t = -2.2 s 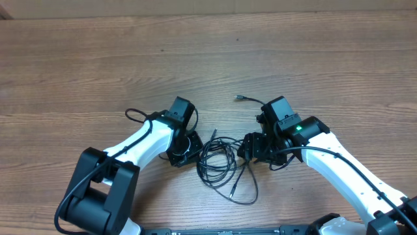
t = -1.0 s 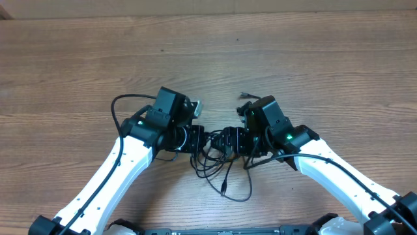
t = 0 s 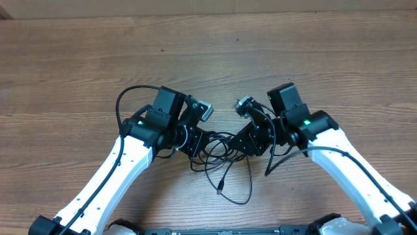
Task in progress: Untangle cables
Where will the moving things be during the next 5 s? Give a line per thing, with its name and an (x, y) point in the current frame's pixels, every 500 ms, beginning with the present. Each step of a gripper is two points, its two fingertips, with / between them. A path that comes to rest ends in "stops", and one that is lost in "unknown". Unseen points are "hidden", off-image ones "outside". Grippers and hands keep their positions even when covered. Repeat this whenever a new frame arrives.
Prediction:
short black cable: (214, 149) (211, 144) (207, 142) (206, 143) (208, 144) (208, 140) (175, 131) (186, 132) (202, 134) (215, 130) (243, 123)
thin black cable: (225, 164) (224, 160) (220, 157) (220, 157) (220, 158) (215, 162) (190, 149) (193, 148) (201, 149) (209, 141) (228, 125)
long black cable: (233, 142) (232, 140) (230, 137) (230, 136) (232, 137) (231, 149) (197, 131) (208, 137) (222, 145) (232, 141) (252, 132)
robot's left gripper: (208, 142)/(208, 142) (214, 139)/(214, 139) (199, 125)/(199, 125) (203, 134)/(203, 134) (208, 133)/(208, 133) (188, 124)/(188, 124) (141, 133)/(141, 133) (162, 111)/(162, 111) (186, 113)/(186, 113) (189, 114)/(189, 114) (160, 76)/(160, 76)
robot's right gripper: (231, 145)/(238, 136) (225, 148)/(227, 146) (228, 159)/(230, 155) (222, 135)/(231, 120) (221, 135)/(224, 129) (227, 146)/(227, 145) (272, 128)/(272, 128) (273, 119)/(288, 125) (235, 124)/(247, 121) (222, 133)/(230, 124) (265, 110)/(265, 110)

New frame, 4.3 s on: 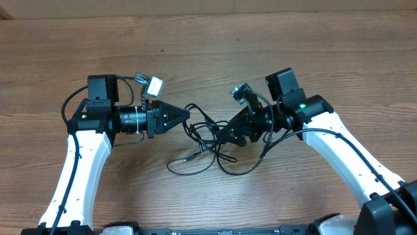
short black cable: (203, 133) (232, 126) (260, 119) (257, 133) (250, 145) (250, 146) (250, 146) (250, 146) (250, 145) (234, 115) (212, 99)
thin black cable: (201, 148) (221, 131) (240, 114) (244, 119) (244, 126) (244, 126) (244, 126) (244, 126) (244, 126) (235, 122) (221, 125)
long black cable: (223, 145) (244, 135) (264, 126) (261, 136) (255, 145) (255, 146) (255, 146) (255, 146) (256, 147) (240, 132) (220, 125)
robot's left gripper: (188, 114)/(188, 114) (184, 104)/(184, 104) (149, 57)/(149, 57) (180, 85)/(183, 84) (169, 97)/(196, 88) (206, 140)/(233, 143) (209, 164)/(234, 167) (222, 158)/(239, 159) (232, 168)/(235, 168) (216, 150)/(216, 150) (195, 103)/(195, 103)
robot's right gripper: (219, 136)/(230, 123) (234, 128)/(234, 128) (292, 99)/(292, 99) (261, 125)/(261, 124) (285, 114)/(318, 121) (289, 124)/(321, 135) (292, 126)/(325, 138) (292, 126)/(325, 138) (292, 128)/(325, 140) (278, 130)/(308, 142) (243, 125)/(265, 134)

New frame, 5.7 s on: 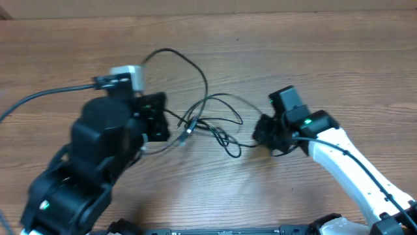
short black cable: (182, 98) (178, 111) (174, 125) (171, 137) (170, 137) (169, 138) (168, 138) (168, 138) (167, 136) (168, 146) (166, 157)
thin black cable: (216, 125) (212, 134) (207, 143) (203, 150) (203, 151) (203, 151) (203, 150) (203, 149) (201, 146) (210, 149) (209, 150)
long black cable: (218, 124) (214, 134) (210, 145) (207, 153) (207, 153) (206, 153) (204, 148) (203, 147) (200, 139) stops
robot's left gripper: (165, 95)/(165, 95) (93, 98)/(93, 97) (130, 107)/(130, 107) (151, 118)/(151, 118) (150, 127)/(150, 126) (149, 128)/(149, 127) (148, 129)/(148, 129) (148, 129)/(148, 129) (149, 131)/(149, 130) (140, 133)/(140, 132) (136, 150)/(136, 150)
robot's right gripper: (255, 139)/(255, 139) (300, 134)/(306, 139) (254, 132)/(264, 137) (212, 158)/(230, 146) (195, 155)/(216, 146) (185, 169)/(200, 160) (185, 158)/(198, 151) (182, 161)/(196, 154) (186, 150)/(191, 148) (222, 128)/(222, 128) (197, 145)/(211, 143)

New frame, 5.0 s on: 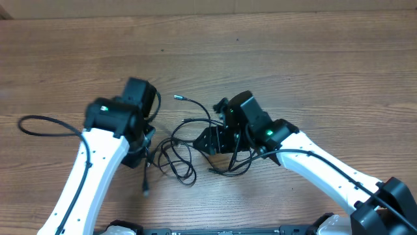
short black cable: (166, 158) (164, 157) (162, 157) (161, 157) (154, 148) (132, 139) (121, 118) (122, 97) (142, 114) (154, 124) (155, 126)
thin black cable: (208, 150) (206, 149) (207, 148) (203, 149) (208, 144) (194, 140) (177, 137) (176, 134) (185, 141) (189, 143) (190, 143)
long black cable: (201, 141) (202, 139) (202, 137) (197, 139) (200, 139) (176, 136) (155, 135) (157, 131) (172, 144) (179, 149) (179, 148)
robot's left gripper: (137, 152)/(137, 152) (144, 165)/(144, 165) (143, 163)/(143, 163) (145, 164)/(145, 164) (133, 161)/(133, 161) (96, 140)/(96, 140) (99, 109)/(99, 109) (106, 72)/(106, 72) (127, 82)/(127, 82) (144, 95)/(144, 95) (144, 98)/(144, 98)
robot's right gripper: (195, 146)/(210, 144) (194, 156)/(209, 154) (176, 170)/(191, 164) (172, 168)/(172, 168) (184, 146)/(184, 146) (240, 108)/(240, 108) (273, 115)/(276, 117) (250, 134)/(253, 136) (251, 129)/(260, 129) (218, 131)/(234, 127) (189, 141)/(211, 135)

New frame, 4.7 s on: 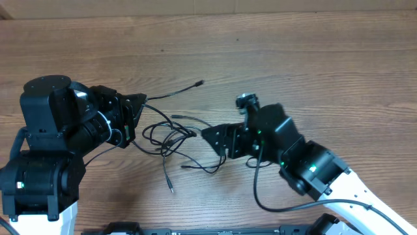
short black cable: (155, 124) (155, 127) (154, 125) (166, 121) (182, 129) (166, 119) (134, 128) hidden (52, 147) (53, 151) (53, 156)
thin black cable: (190, 142) (190, 144) (190, 140) (194, 134) (204, 129) (218, 125) (251, 127) (277, 124) (270, 124) (263, 124) (255, 124)
long black cable: (179, 148) (179, 149) (179, 142) (187, 127) (199, 124) (235, 114) (296, 111) (311, 110) (303, 110) (291, 109) (280, 108)
robot's left gripper: (144, 96)/(144, 96) (144, 101)/(144, 100) (145, 101)/(145, 101) (159, 105)/(159, 105) (161, 113)/(161, 113) (127, 123)/(127, 123) (58, 132)/(58, 132) (24, 138)/(24, 138) (36, 130)/(36, 130) (41, 162)/(46, 129) (89, 100)/(96, 69)
robot's right gripper: (206, 133)/(224, 130) (184, 135)/(206, 129) (178, 137)/(198, 132) (189, 115)/(207, 114) (218, 97)/(224, 97) (283, 93)/(283, 93) (364, 95)/(364, 95) (368, 96)/(369, 96) (338, 91)/(338, 91) (315, 91)/(315, 91) (273, 97)/(273, 97)

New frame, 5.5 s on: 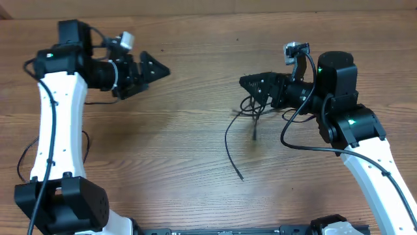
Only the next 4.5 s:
thin black cable: (248, 124) (261, 133) (272, 137) (272, 137) (270, 138) (267, 138) (264, 138) (197, 97) (211, 105) (220, 104)
long black cable: (268, 108) (281, 119) (291, 127) (291, 127) (288, 126) (285, 126) (283, 125) (205, 92) (214, 96) (218, 99)
robot's left gripper: (151, 85)/(170, 71) (180, 88)/(204, 79) (212, 94)/(243, 90) (236, 99)/(266, 95) (247, 101)/(272, 101) (265, 100)/(278, 102) (246, 102)/(246, 102) (200, 66)/(201, 66) (204, 60)/(204, 60) (225, 69)/(225, 69)
robot's right gripper: (243, 82)/(260, 82) (268, 114)/(296, 129) (313, 108)/(348, 129) (350, 119)/(385, 148) (350, 119)/(385, 149) (348, 116)/(382, 146) (330, 111)/(361, 141) (267, 108)/(289, 127) (239, 121)/(257, 133) (225, 105)/(241, 117)

